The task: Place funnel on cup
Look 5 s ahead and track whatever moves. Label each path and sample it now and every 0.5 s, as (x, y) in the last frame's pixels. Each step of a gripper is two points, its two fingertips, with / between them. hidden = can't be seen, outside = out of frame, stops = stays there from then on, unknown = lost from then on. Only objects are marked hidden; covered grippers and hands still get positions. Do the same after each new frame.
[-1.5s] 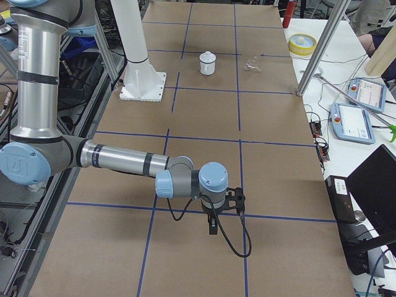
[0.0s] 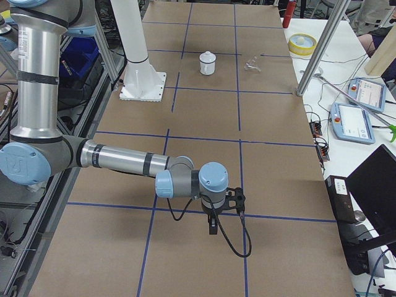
white lid with knob: (208, 56) (208, 56) (208, 56) (208, 56) (208, 56) (208, 56) (208, 56) (207, 55) (203, 46) (199, 37) (197, 46)
robot's left gripper: outside outside/(223, 0) (223, 10)/(225, 15) (218, 29)/(223, 34) (210, 44)/(215, 50) (205, 50)/(210, 57) (205, 54)/(210, 60) (206, 56)/(209, 58) (208, 40)/(210, 42) (198, 35)/(200, 37) (195, 47)/(197, 49)

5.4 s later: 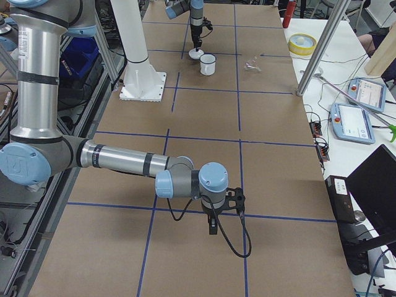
clear funnel: (252, 64) (252, 64) (252, 64) (252, 64) (252, 64) (252, 64) (252, 64) (251, 63) (243, 58) (231, 50) (218, 43)
robot's left gripper: (195, 52)/(197, 55) (195, 53)/(198, 57) (195, 38)/(200, 42) (219, 50)/(229, 51) (235, 59)/(245, 55) (242, 62)/(252, 56) (248, 66)/(257, 60) (255, 64)/(257, 63) (254, 56)/(255, 56) (241, 46)/(242, 46) (225, 47)/(226, 48)

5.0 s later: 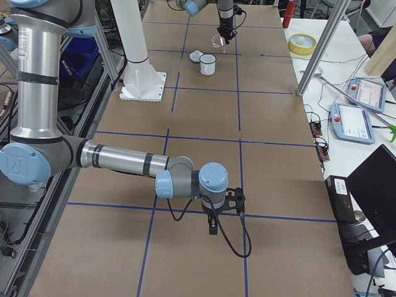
clear funnel: (219, 42) (209, 47) (205, 50) (206, 52) (207, 54) stops
robot's left gripper: (226, 47)/(227, 47) (213, 54)/(213, 54) (211, 56)/(211, 57) (211, 58)/(212, 58) (212, 59)/(212, 59) (212, 60)/(212, 60) (212, 60)/(213, 61) (211, 61)/(213, 63) (209, 53)/(215, 61) (221, 30)/(225, 38) (231, 5)/(232, 13)

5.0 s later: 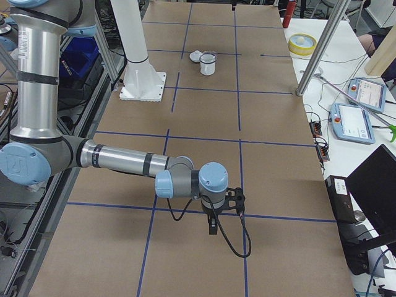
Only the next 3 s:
robot's left gripper: (231, 7)/(232, 15) outside outside outside stops

